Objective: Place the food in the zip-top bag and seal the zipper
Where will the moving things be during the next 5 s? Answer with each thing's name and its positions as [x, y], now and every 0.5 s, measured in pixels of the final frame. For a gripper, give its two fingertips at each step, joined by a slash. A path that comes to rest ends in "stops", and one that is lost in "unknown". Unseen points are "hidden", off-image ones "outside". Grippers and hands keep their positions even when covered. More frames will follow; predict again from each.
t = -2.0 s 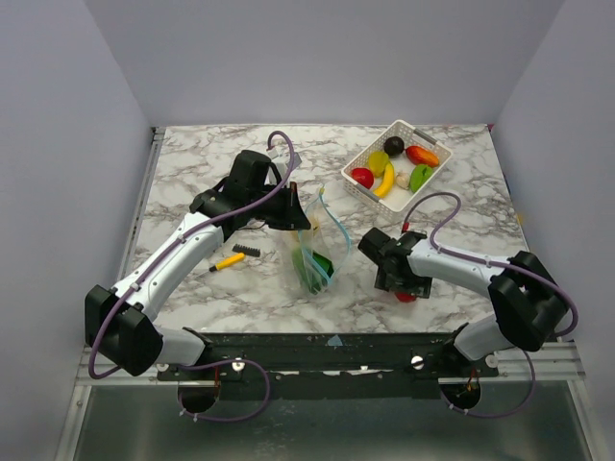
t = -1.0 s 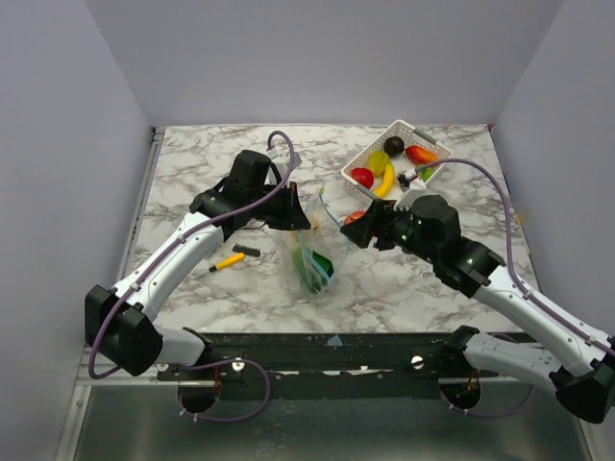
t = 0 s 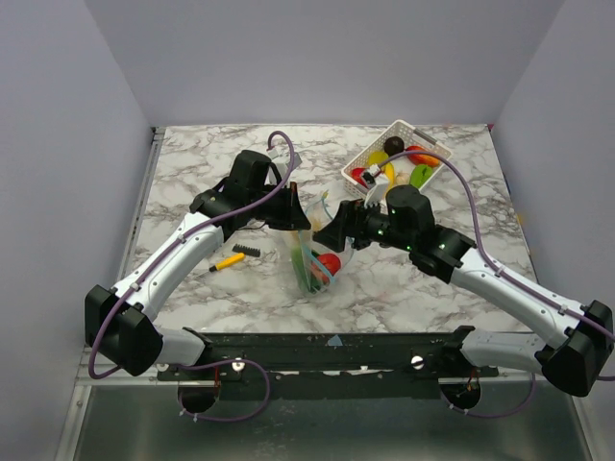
yellow banana: [386, 179] [386, 179] [386, 179] [386, 179] [386, 180] [388, 181] [398, 175] [381, 186] [347, 229] [349, 235] [334, 231]
robot's right gripper: [315, 236]/[336, 230] [351, 196]/[373, 196] [394, 175]/[412, 181] [379, 177]/[395, 183] [378, 188]/[392, 194] [386, 188]/[393, 191] [415, 158]/[425, 160] [379, 191]/[389, 190] [351, 245]/[359, 241] [350, 246]/[360, 243] [333, 232]/[344, 229]

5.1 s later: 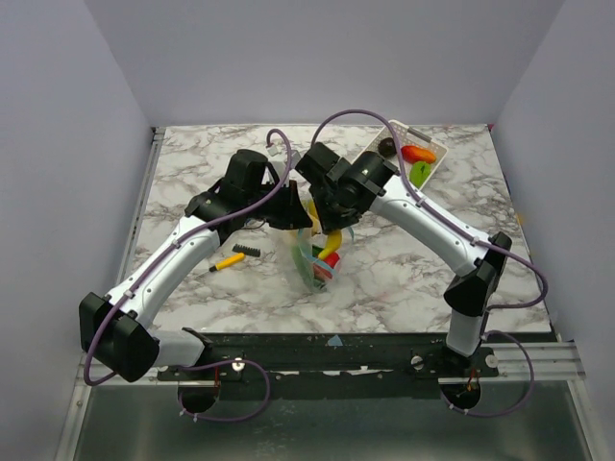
red tomato: [326, 264] [322, 270] [322, 272] [317, 273] stops
yellow banana: [329, 229] [318, 251] [321, 252] stops
red pomegranate: hidden hidden hidden [363, 181] [363, 181] [363, 181] [361, 180] [366, 179] [382, 176] [384, 191] [347, 212]
robot's right gripper: [328, 230]/[338, 227] [318, 242]/[344, 233] [334, 234]/[354, 230] [388, 187]/[408, 192] [384, 187]/[404, 192] [364, 169]/[390, 176] [349, 177]/[372, 186] [356, 179]/[373, 187] [375, 171]/[395, 178] [380, 190]/[397, 191] [338, 222]/[350, 212]

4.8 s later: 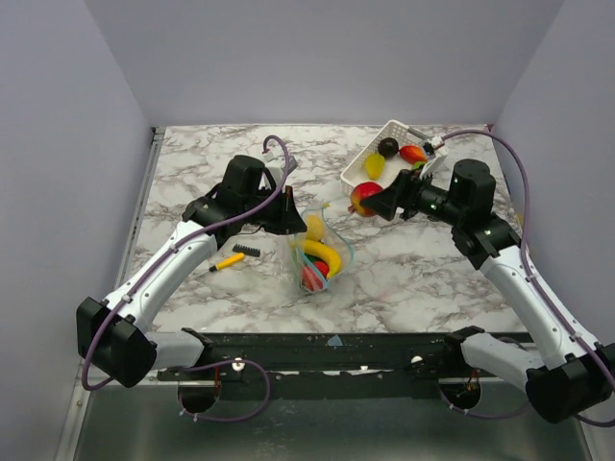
red pomegranate: [366, 199] [326, 228] [320, 248] [314, 245] stops
white garlic bulb: hidden hidden hidden hidden hidden [403, 181] [403, 181] hidden hidden [392, 179] [349, 206]
robot's right gripper: [362, 201]/[376, 196] [322, 232]/[337, 220] [315, 230]/[341, 217] [328, 213]/[357, 204] [370, 168]/[408, 171] [386, 161]/[414, 168] [387, 177]/[411, 181] [393, 179]/[414, 182] [397, 181]/[409, 182] [390, 175]/[403, 177] [335, 206]/[344, 201]

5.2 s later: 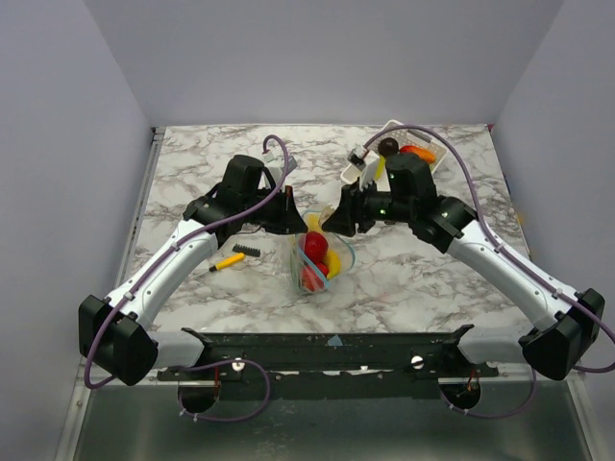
clear zip-top bag: [318, 252] [318, 252] [318, 252] [318, 252] [314, 250] [312, 247] [314, 245] [314, 241] [321, 241] [309, 237] [312, 247]
red tomato: [315, 275] [315, 275] [315, 275] [315, 275] [309, 276] [306, 276] [310, 276] [313, 273] [319, 272] [299, 265] [302, 276]
red pomegranate: [314, 245] [314, 245] [314, 245] [314, 246] [311, 244] [309, 243] [311, 242] [309, 239] [315, 242] [302, 232] [304, 245]
white garlic bulb: [330, 218] [327, 250] [333, 257] [334, 257] [324, 257] [312, 258] [310, 260] [310, 256] [314, 257] [308, 247] [307, 259]
green vegetable: [307, 268] [307, 268] [307, 268] [307, 268] hidden hidden hidden hidden hidden [293, 259] hidden
round pale yellow fruit: [313, 227] [313, 227] [313, 227] [313, 227] [313, 224] [313, 222] [315, 223] [316, 218] [323, 221] [316, 212] [325, 223]
robot's right gripper: [324, 225]/[333, 218] [316, 257]/[329, 245] [327, 246]/[343, 238] [339, 242]/[350, 238] [336, 247]/[336, 247] [316, 237]/[316, 237] [331, 236]/[331, 236] [329, 237]/[329, 237] [331, 235]/[331, 235] [325, 232]/[325, 232] [317, 243]/[317, 243]

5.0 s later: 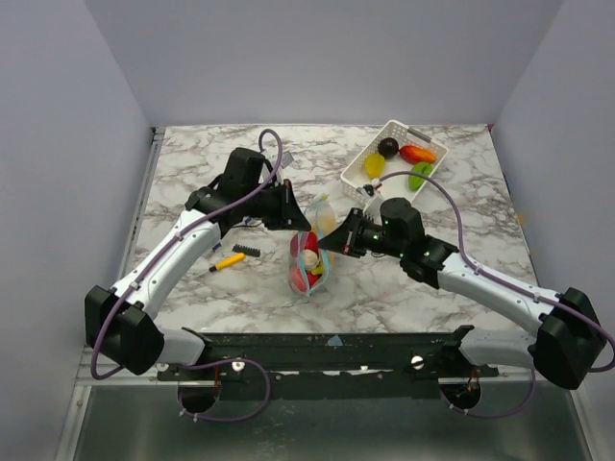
clear zip-top bag: [312, 247] [308, 253] [307, 252] [308, 249] [305, 253] [308, 261] [308, 264] [308, 266] stops
red tomato: [303, 277] [296, 273] [296, 277] [294, 275] [280, 270] [283, 278] stops
yellow banana: [320, 261] [320, 261] [320, 261] [319, 260] [310, 260] [316, 271] [316, 275] [316, 276] [316, 277] [320, 280] [320, 280]
red pomegranate: [304, 245] [304, 245] [302, 246] [302, 246] [299, 248] [305, 257] [305, 260] [303, 263] [305, 264] stops
white garlic bulb: [307, 259] [298, 255] [293, 258] [294, 258] [282, 256] [284, 264] [284, 267] stops
round pale yellow fruit: [325, 223] [328, 225] [329, 229] [328, 229] [336, 242] [344, 254] [344, 256] [342, 256] [344, 256] [348, 264] [350, 268]
robot's left gripper: [310, 226]/[311, 226] [314, 225]/[319, 225] [312, 218]/[325, 219] [317, 217]/[318, 217] [316, 225]/[317, 225] [319, 236]/[319, 236] [319, 238]/[320, 238] [317, 228]/[328, 238] [315, 238]/[324, 245] [325, 249]/[325, 249] [322, 250]/[323, 250]
robot's right gripper: [318, 244]/[318, 244] [314, 240]/[314, 240] [313, 242]/[313, 242] [311, 242]/[319, 243] [337, 220]/[356, 208] [332, 243]/[337, 219] [332, 238]/[332, 236] [331, 240]/[331, 240] [331, 239]/[331, 239] [332, 240]/[340, 230] [334, 250]/[334, 243]

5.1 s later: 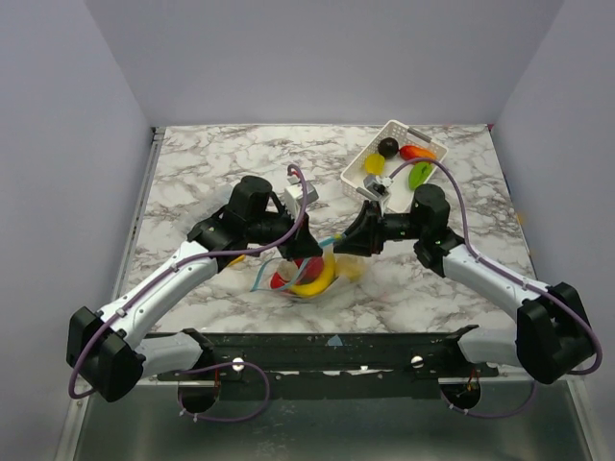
robot's left gripper: [323, 251]/[323, 251] [324, 236]/[332, 246] [340, 232]/[346, 239] [341, 232]/[344, 237] [340, 236]/[342, 237] [340, 237]/[341, 238] [332, 241]/[334, 243] [324, 246]/[325, 247] stops
robot's right gripper: [334, 248]/[333, 245] [334, 250]/[334, 250] [333, 249]/[333, 249] [333, 248]/[333, 248] [333, 246]/[333, 246] [337, 244]/[337, 244] [338, 241]/[338, 241] [337, 242]/[337, 241] [336, 248]/[337, 230] [332, 238]/[332, 235] [330, 243]/[330, 240]

